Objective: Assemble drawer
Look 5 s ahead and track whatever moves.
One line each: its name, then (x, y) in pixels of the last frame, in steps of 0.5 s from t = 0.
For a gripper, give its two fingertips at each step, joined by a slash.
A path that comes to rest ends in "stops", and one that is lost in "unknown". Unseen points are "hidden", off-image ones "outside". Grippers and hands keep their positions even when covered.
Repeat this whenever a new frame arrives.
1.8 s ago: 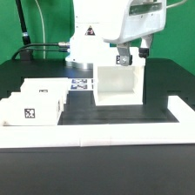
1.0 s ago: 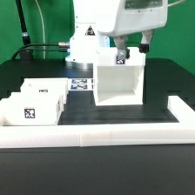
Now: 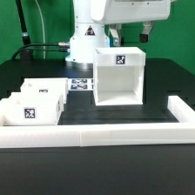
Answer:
white drawer housing: (119, 76) (119, 76) (119, 76) (119, 76) (119, 76) (120, 80) (121, 87) (122, 96) (124, 94) (131, 92) (137, 89)
gripper: (121, 45)/(142, 42) (119, 47)/(145, 46) (127, 56)/(153, 55) (134, 56)/(149, 55) (141, 56)/(142, 56) (141, 56)/(142, 56) (145, 63)/(146, 63) (148, 70)/(150, 70) (151, 70)/(153, 70) (159, 71)/(161, 71) (163, 69)/(165, 69)

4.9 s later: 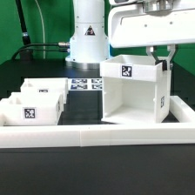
white drawer housing: (136, 89) (142, 89) (148, 89) (151, 90) (154, 91) (157, 93) (159, 94) stops
gripper: (162, 69)/(164, 69) (158, 68)/(160, 68) (159, 68)/(160, 68) (158, 70)/(159, 71) (159, 70)/(159, 70) (164, 75)/(165, 75) (167, 78)/(168, 79) (163, 78)/(173, 80) (160, 77)/(177, 80) (141, 59)/(162, 57) (125, 59)/(158, 56)

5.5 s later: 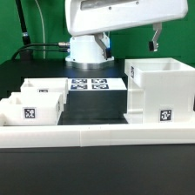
gripper: (112, 57)/(149, 51) (73, 67)/(108, 64) (60, 73)/(94, 71) (54, 79)/(88, 78) (45, 94)/(78, 94) (44, 95)/(76, 94) (43, 95)/(75, 95) (47, 102)/(79, 100) (44, 109)/(74, 108) (50, 109)/(66, 109) (58, 109)/(60, 109)

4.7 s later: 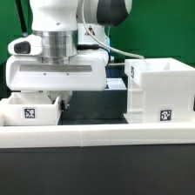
white drawer with knob: (33, 109) (35, 108) (38, 107) (43, 105) (46, 106) (53, 107) (63, 108) (71, 109) (79, 110) (91, 110) (100, 111)
gripper: (54, 109)/(62, 109) (58, 109)/(60, 109) (63, 104)/(65, 104) (64, 102)/(66, 102) (63, 103)/(65, 103) (65, 103)/(67, 103) (64, 103)/(65, 103) (69, 103)/(69, 102) (78, 104)/(78, 103) (79, 105)/(79, 105) (91, 106)/(91, 105)

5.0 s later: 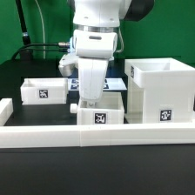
white drawer with knob: (100, 111) (100, 112) (101, 112) (104, 112) (106, 112) (108, 112) (111, 112) (115, 113) (119, 113) (122, 113) (124, 114)
gripper: (91, 106)/(91, 105) (90, 107)/(90, 106) (91, 107)/(91, 106) (91, 108)/(92, 107) (97, 108)/(97, 107) (98, 108)/(98, 107) (100, 108)/(100, 107) (104, 108)/(104, 108) (104, 108)/(104, 108) (111, 108)/(111, 108) (113, 108)/(112, 100)

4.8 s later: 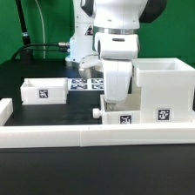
white drawer with knob: (124, 114) (124, 114) (124, 114) (124, 114) (124, 114) (137, 113) (149, 113) (156, 113) stops
gripper: (111, 110)/(110, 105) (114, 98)/(112, 88) (86, 91)/(87, 81) (73, 102)/(74, 90) (84, 111)/(85, 98) (101, 113)/(103, 99) (115, 111)/(116, 98) (116, 111)/(119, 97) (96, 99)/(102, 87) (79, 87)/(87, 76) (75, 85)/(88, 74)

